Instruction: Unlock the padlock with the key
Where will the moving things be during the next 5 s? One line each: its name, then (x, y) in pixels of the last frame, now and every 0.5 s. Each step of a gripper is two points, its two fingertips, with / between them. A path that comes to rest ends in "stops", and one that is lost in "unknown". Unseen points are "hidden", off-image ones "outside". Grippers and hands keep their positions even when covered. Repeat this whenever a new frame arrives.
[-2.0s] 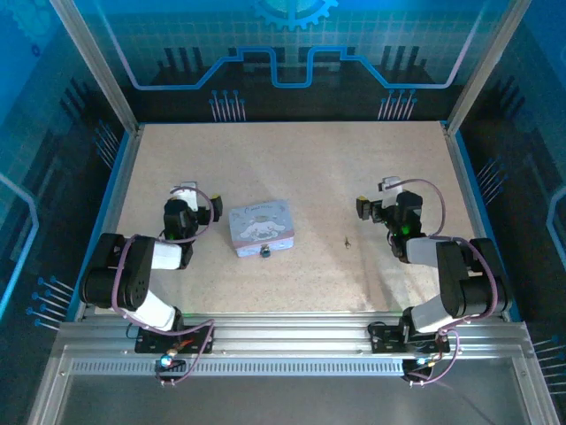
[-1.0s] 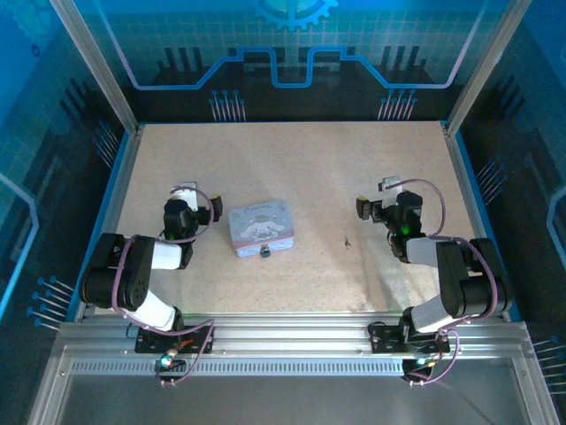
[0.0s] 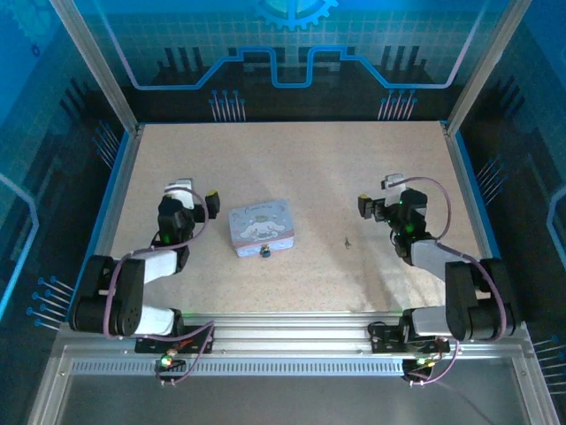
light blue cartoon tin box: (262, 228) (262, 228) (262, 228) (262, 228) (263, 228) (276, 225) (288, 223) stops
small metal padlock: (265, 251) (265, 251) (265, 251) (265, 251) (266, 251) (274, 249) (282, 246) stops
robot's left gripper: (181, 193)/(211, 192) (181, 198)/(207, 186) (208, 229)/(226, 214) (219, 234)/(237, 220) (233, 236)/(252, 223) (247, 225)/(267, 214) (262, 217)/(283, 207) (252, 210)/(277, 200) (237, 224)/(261, 214) (232, 238)/(254, 228) (232, 240)/(254, 229)
robot's right gripper: (364, 196)/(394, 190) (352, 192)/(380, 187) (315, 216)/(338, 212) (286, 227)/(307, 224) (274, 229)/(295, 227) (282, 234)/(304, 231) (295, 237)/(317, 235) (309, 234)/(333, 233) (341, 232)/(362, 236) (345, 243)/(356, 246) (345, 244)/(352, 246)

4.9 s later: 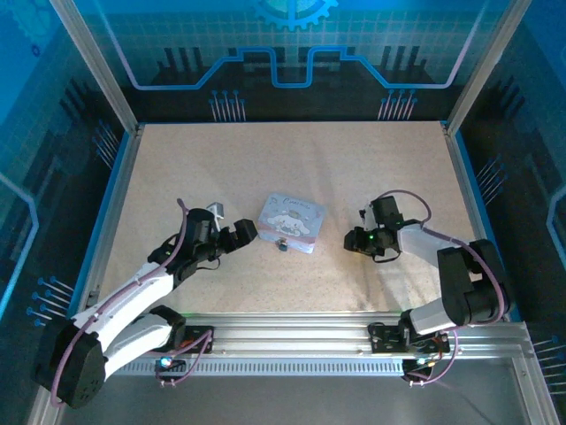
small metal key: hidden hidden hidden (331, 229) (317, 234) (304, 239) (302, 239) (302, 237) (298, 241) stops
robot's left gripper: (232, 240)/(254, 229) (232, 240)/(254, 229) (233, 241)/(255, 230) (253, 239)/(269, 231) (285, 230)/(299, 229) (295, 233)/(303, 232) (300, 232)/(300, 232) stops
robot's right gripper: (345, 245)/(353, 247) (347, 244)/(350, 245) (344, 242)/(345, 242) (330, 230)/(330, 230) (309, 240)/(309, 240) (305, 241)/(305, 240) (304, 241)/(304, 241) (309, 238)/(314, 235) (301, 241)/(304, 238) (295, 248)/(298, 245) (295, 244)/(297, 242)

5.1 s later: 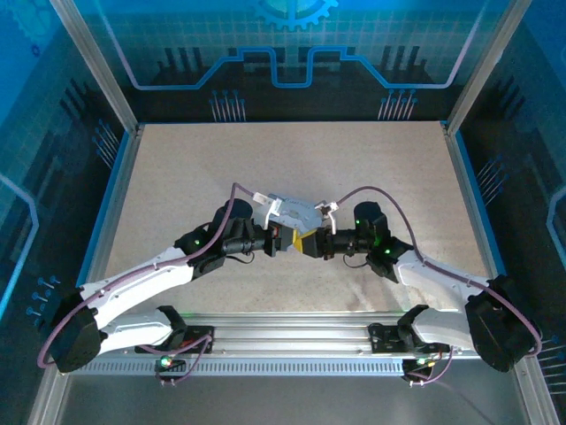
small metal key: (294, 242) (293, 240) (292, 238) (295, 241) (299, 235) (299, 223) stops
robot's left gripper: (296, 233)/(297, 233) (295, 231)/(296, 231) (294, 230)/(295, 230) (289, 227)/(293, 229) (263, 234)/(283, 239) (263, 248)/(285, 253) (267, 246)/(288, 250) (271, 245)/(289, 250) (274, 246)/(290, 251) stops
robot's right gripper: (294, 243)/(296, 241) (294, 242)/(296, 241) (295, 241)/(296, 240) (297, 241)/(297, 241) (302, 240)/(302, 240) (301, 225)/(301, 225) stops

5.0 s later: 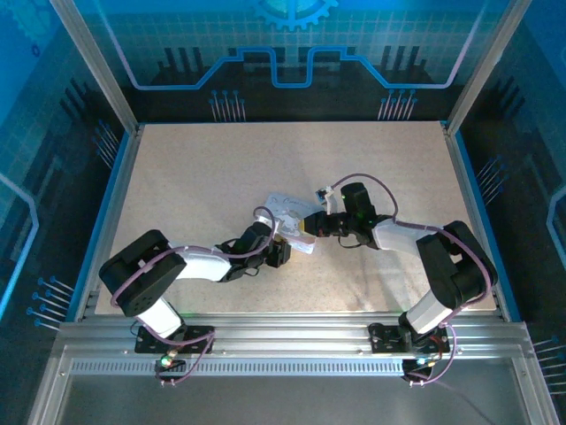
small metal key: (298, 222) (298, 222) (297, 222) (301, 222) (309, 238) (312, 259) (306, 260) (303, 256) stops
robot's left gripper: (277, 246)/(288, 249) (279, 246)/(291, 249) (282, 246)/(291, 248) (289, 250)/(296, 251) (294, 249)/(300, 250) stops
robot's right gripper: (301, 226)/(301, 226) (301, 226)/(301, 226) (300, 226)/(301, 226) (303, 227)/(304, 227) (314, 238)/(315, 238) (316, 262)/(316, 262) (310, 263)/(310, 263) (308, 259)/(308, 258) stops

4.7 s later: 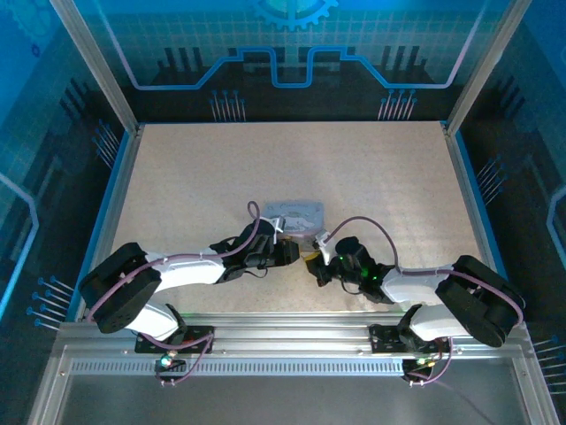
small metal key: (302, 257) (301, 255) (301, 253) (300, 252) (300, 250) (300, 250) hidden hidden (287, 259) stops
robot's left gripper: (293, 252)/(299, 252) (294, 252)/(299, 252) (295, 251)/(300, 250) (295, 251)/(300, 250) (295, 250)/(300, 249) (295, 249)/(301, 247) (293, 252)/(304, 250) (280, 254)/(294, 250) (273, 262)/(284, 255) (276, 262)/(285, 255) (280, 259)/(285, 254)
robot's right gripper: (305, 260)/(306, 259) (305, 259)/(305, 259) (305, 256)/(305, 255) (303, 255)/(304, 255) (302, 252)/(302, 251) (301, 251)/(301, 250) (300, 253)/(300, 253) (297, 255)/(298, 254) (291, 260)/(292, 260) (288, 264)/(289, 264) (287, 262)/(288, 262)

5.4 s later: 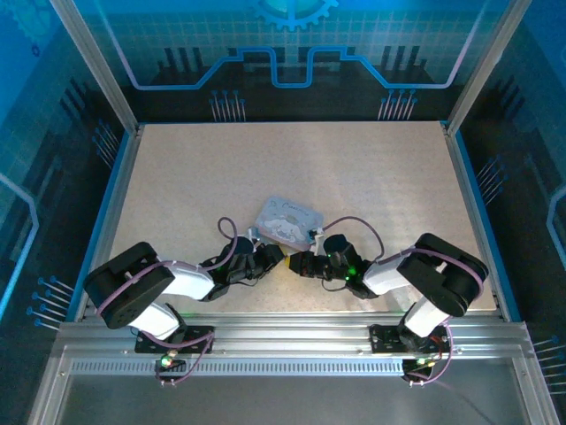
robot's right gripper: (286, 261)/(287, 261) (289, 261)/(293, 262) (295, 258)/(312, 248) (296, 274)/(312, 243) (296, 280)/(307, 250) (286, 277)/(293, 255) (280, 272)/(285, 256) (280, 267)/(283, 259) (280, 263)/(282, 259) stops

